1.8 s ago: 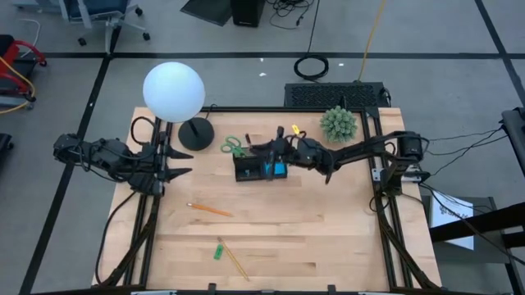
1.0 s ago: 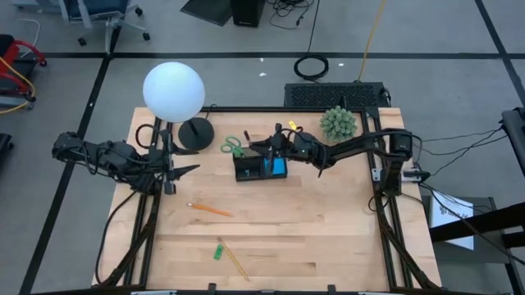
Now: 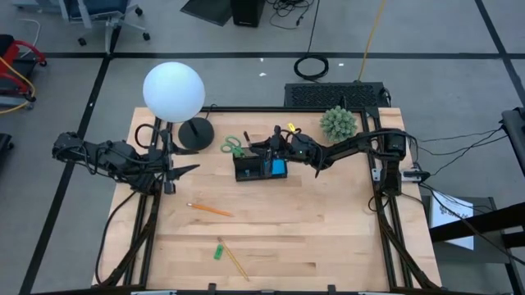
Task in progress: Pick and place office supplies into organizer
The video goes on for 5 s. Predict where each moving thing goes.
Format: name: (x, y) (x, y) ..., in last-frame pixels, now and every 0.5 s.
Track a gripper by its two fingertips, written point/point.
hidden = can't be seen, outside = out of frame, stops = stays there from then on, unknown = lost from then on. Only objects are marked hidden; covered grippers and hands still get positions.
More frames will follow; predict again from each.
robot's left gripper: (200, 153)/(201, 165) (200, 153)/(201, 165) (200, 153)/(201, 165) (202, 158)/(202, 170) (207, 178)/(205, 189) (210, 190)/(209, 200) (206, 200)/(206, 208) (191, 207)/(188, 217) (195, 203)/(193, 212) (201, 202)/(199, 211) (203, 204)/(201, 213)
robot's right gripper: (249, 146)/(250, 144) (249, 147)/(251, 139) (248, 147)/(250, 140) (248, 151)/(249, 144) (252, 158)/(253, 150) stops

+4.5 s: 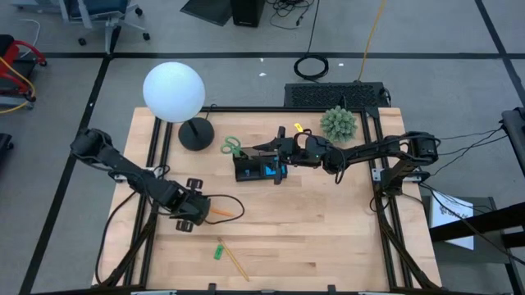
robot's left gripper: (201, 202)/(199, 211) (203, 204)/(201, 213) (203, 206)/(201, 214) (205, 207)/(203, 216) (205, 212)/(204, 213) (204, 212)/(204, 213) (201, 212)/(201, 213) (199, 209)/(198, 212) (197, 210)/(197, 212) stops

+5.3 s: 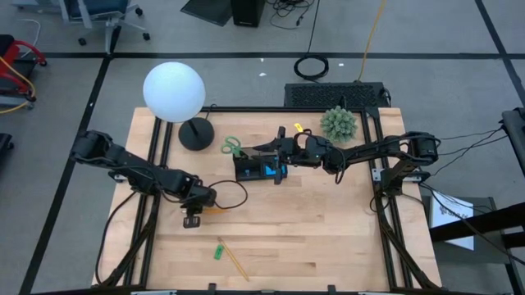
orange pen: (209, 209) (209, 209) (208, 208) (208, 208) (209, 207) (212, 204) (226, 199) (234, 182) (239, 168) (243, 155) (247, 148)
robot's left gripper: (197, 212)/(197, 212) (197, 210)/(197, 210) (194, 210)/(194, 210) (198, 206)/(198, 207) (197, 205)/(197, 205) (204, 203)/(204, 203) (221, 199)/(221, 199) (228, 183)/(228, 183) (236, 164)/(236, 164) (244, 151)/(244, 151) (245, 148)/(245, 148)
robot's right gripper: (252, 154)/(253, 147) (252, 154)/(253, 147) (252, 154)/(253, 147) (252, 154)/(253, 147) (254, 153)/(254, 146) (257, 154)/(258, 148) (257, 155)/(258, 148) (260, 158)/(260, 152) (268, 168)/(267, 161) stops

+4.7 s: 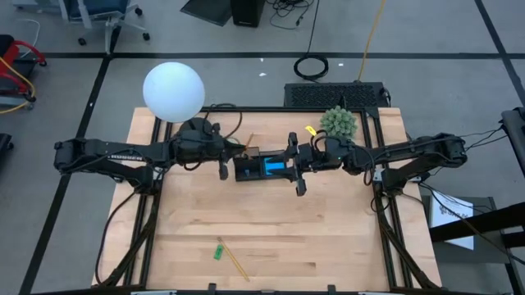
orange pen: (245, 149) (248, 147) (250, 144) (252, 143) (252, 143) (255, 146) stops
robot's left gripper: (246, 148)/(246, 149) (244, 145)/(244, 145) (250, 146)/(250, 146) (252, 146)/(252, 147) (252, 146)/(253, 150) (251, 144)/(253, 152) (244, 153)/(244, 162) (233, 169)/(232, 179) (225, 193)/(222, 203) (214, 210)/(210, 219) (213, 232)/(211, 241)

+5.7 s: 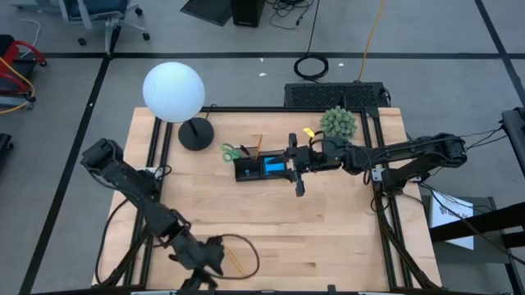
robot's left gripper: (222, 276)/(218, 286) (226, 256)/(227, 266) (221, 255)/(226, 263) (211, 252)/(218, 258) (229, 262)/(234, 270) (231, 256)/(237, 263) (231, 257)/(237, 265) (221, 252)/(227, 259) (212, 248)/(219, 255) (214, 251)/(221, 258) (219, 252)/(221, 255)
robot's right gripper: (267, 170)/(267, 163) (269, 177)/(268, 169) (273, 179)/(272, 173) (276, 179)/(275, 172) stops

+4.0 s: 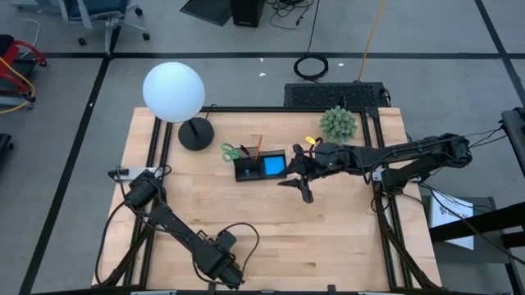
yellow pencil: hidden hidden hidden hidden hidden (255, 247) (264, 243) (271, 238) (278, 234) (286, 231) (292, 229)
robot's left gripper: (212, 248)/(219, 255) (214, 251)/(221, 258) (219, 252)/(221, 255) (221, 251)/(222, 252) (219, 252)/(220, 253) (224, 238)/(225, 239) (230, 213)/(231, 214) (237, 188)/(238, 189) (249, 171)/(249, 172) (245, 169)/(245, 170) (249, 172)/(249, 174)

